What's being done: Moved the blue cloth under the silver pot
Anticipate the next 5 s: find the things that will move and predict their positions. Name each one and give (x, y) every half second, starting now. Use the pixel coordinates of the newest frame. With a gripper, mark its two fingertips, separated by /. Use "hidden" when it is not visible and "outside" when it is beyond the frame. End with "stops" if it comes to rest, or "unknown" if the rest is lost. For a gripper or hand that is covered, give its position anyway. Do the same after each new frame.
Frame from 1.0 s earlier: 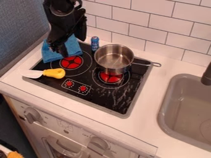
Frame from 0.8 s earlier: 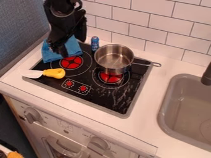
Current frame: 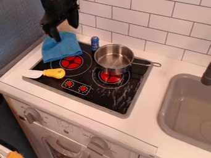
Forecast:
blue cloth: (61, 47) (61, 47) (61, 47) (61, 49) (61, 55) (70, 64) (79, 72) (87, 80) (96, 87) (105, 92) (105, 94)
silver pot: (115, 59) (115, 59) (115, 59) (115, 59) (115, 59) (117, 60) (120, 61) (121, 62) (123, 62) (125, 62) (125, 62)
toy knife with yellow handle: (44, 74) (44, 74) (44, 74) (44, 74) (44, 74) (48, 76) (51, 78) (53, 79) stops
black robot gripper: (58, 41)/(75, 27) (56, 43)/(72, 32) (54, 52)/(70, 41) (54, 55)/(70, 45) (54, 61)/(69, 51) (64, 72)/(81, 61) (75, 82)/(92, 71) (85, 91)/(104, 80) (97, 99)/(117, 88) (108, 104)/(128, 92) (107, 93)/(129, 81)

